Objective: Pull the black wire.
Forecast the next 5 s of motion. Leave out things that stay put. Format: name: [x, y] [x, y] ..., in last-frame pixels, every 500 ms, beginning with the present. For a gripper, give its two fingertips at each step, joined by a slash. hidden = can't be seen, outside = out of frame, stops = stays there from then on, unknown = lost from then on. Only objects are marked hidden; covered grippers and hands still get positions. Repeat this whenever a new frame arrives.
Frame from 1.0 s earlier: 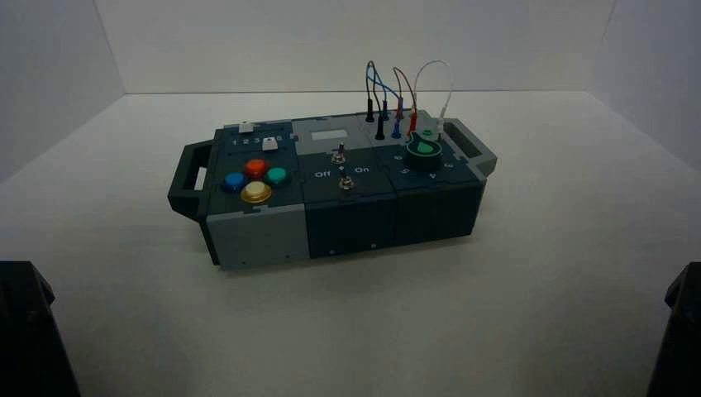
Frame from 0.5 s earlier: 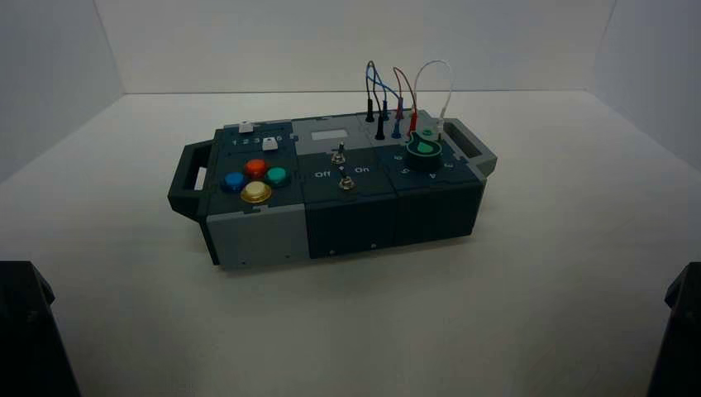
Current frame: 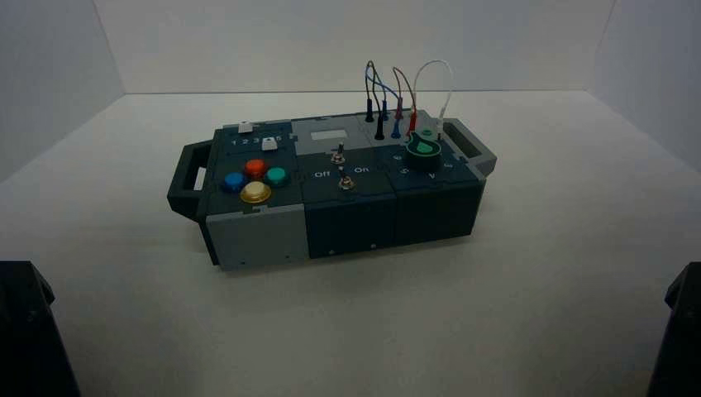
robot's left gripper: outside outside outside outside outside [239, 14]/[239, 14] [260, 46]/[260, 46] [283, 57]/[283, 57] [301, 71]/[301, 71] [318, 74]/[318, 74] [325, 71]/[325, 71]
robot's right gripper: outside outside outside outside [401, 28]/[474, 22] [376, 57]/[450, 51] [375, 83]/[447, 74] [374, 93]/[445, 83] stops

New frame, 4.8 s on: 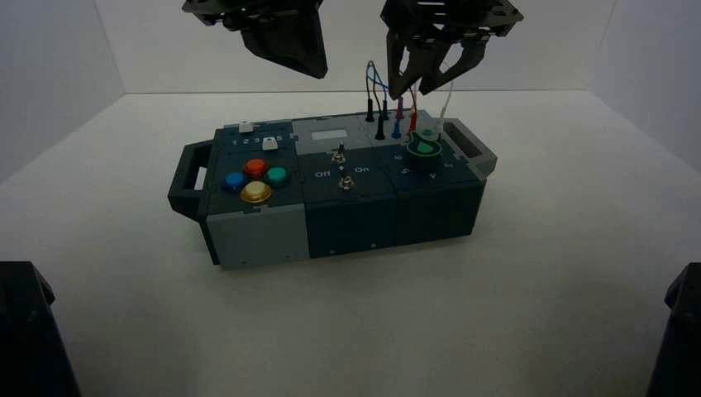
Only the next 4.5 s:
robot's left gripper: [324, 69]/[324, 69] [328, 71]/[328, 71] [328, 72]/[328, 72] [327, 74]/[327, 74] [328, 71]/[329, 71] [329, 70]/[329, 70] [331, 65]/[331, 65] [332, 64]/[332, 64] [333, 63]/[333, 63] [336, 54]/[336, 54]
robot's right gripper: [374, 93]/[445, 83] [375, 95]/[447, 86] [364, 123]/[430, 112] [356, 129]/[418, 117] [357, 127]/[407, 115] [360, 128]/[401, 117] [380, 125]/[389, 122] [383, 119]/[391, 116] [371, 122]/[416, 111] [379, 105]/[441, 92]

